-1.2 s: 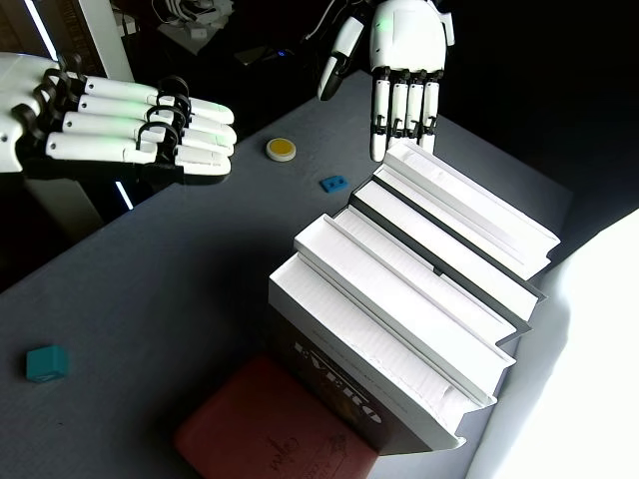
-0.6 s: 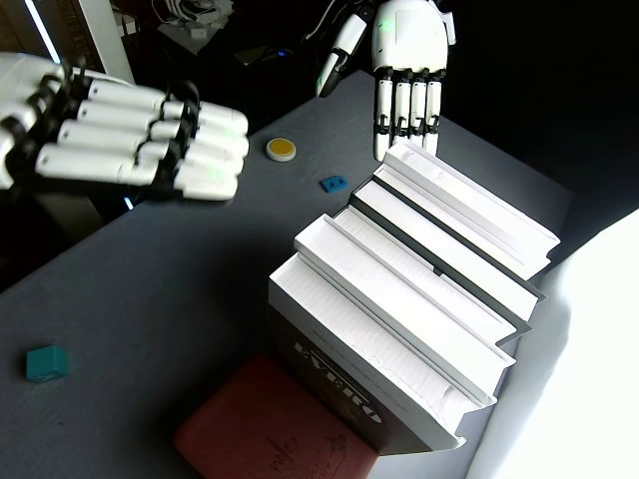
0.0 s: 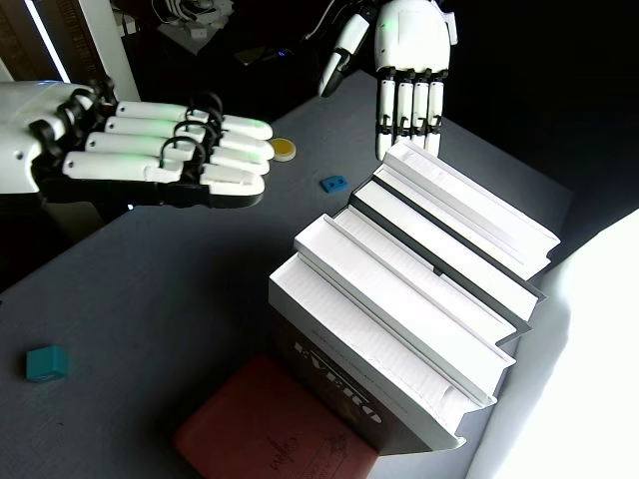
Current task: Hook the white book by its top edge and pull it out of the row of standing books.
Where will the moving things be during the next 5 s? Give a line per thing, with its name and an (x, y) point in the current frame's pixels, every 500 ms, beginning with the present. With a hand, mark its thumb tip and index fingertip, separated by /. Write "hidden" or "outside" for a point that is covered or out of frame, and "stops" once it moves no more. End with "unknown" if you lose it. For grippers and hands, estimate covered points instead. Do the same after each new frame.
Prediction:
white hardcover book: (373, 341) (373, 341) (373, 341) (373, 341) (373, 341) (372, 340) (371, 340) (369, 339) (367, 339) (360, 332) (347, 317)
left robot hand: (168, 140)/(272, 131) (203, 170)/(309, 181) (215, 174)/(321, 195) (228, 179)/(334, 209) (241, 184)/(346, 224) (235, 164)/(342, 189) (230, 145)/(338, 154) (226, 148)/(332, 162) (223, 166)/(324, 199) (212, 164)/(307, 204) (193, 151)/(281, 182)

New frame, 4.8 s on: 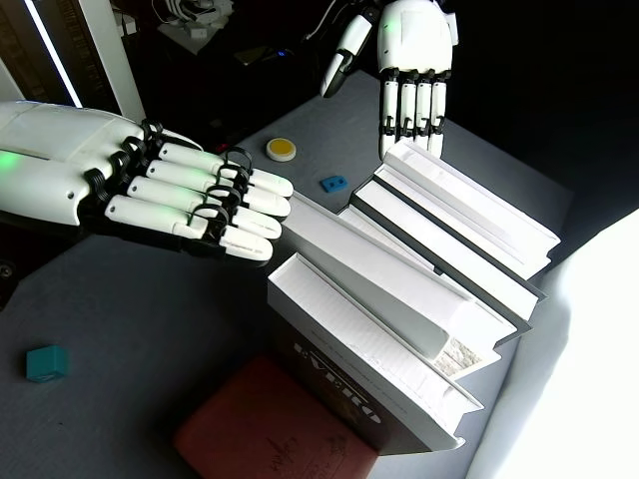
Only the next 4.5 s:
white hardcover book: (353, 324) (338, 305) (326, 291) (316, 279) (312, 281) (302, 296) (288, 308) (283, 310) stops
left robot hand: (202, 155)/(293, 189) (181, 146)/(265, 173) (166, 134)/(247, 158) (158, 128)/(237, 144) (153, 131)/(232, 148) (131, 171)/(207, 204) (121, 202)/(191, 250) (118, 207)/(189, 259) (101, 211)/(168, 273) (117, 184)/(186, 254)

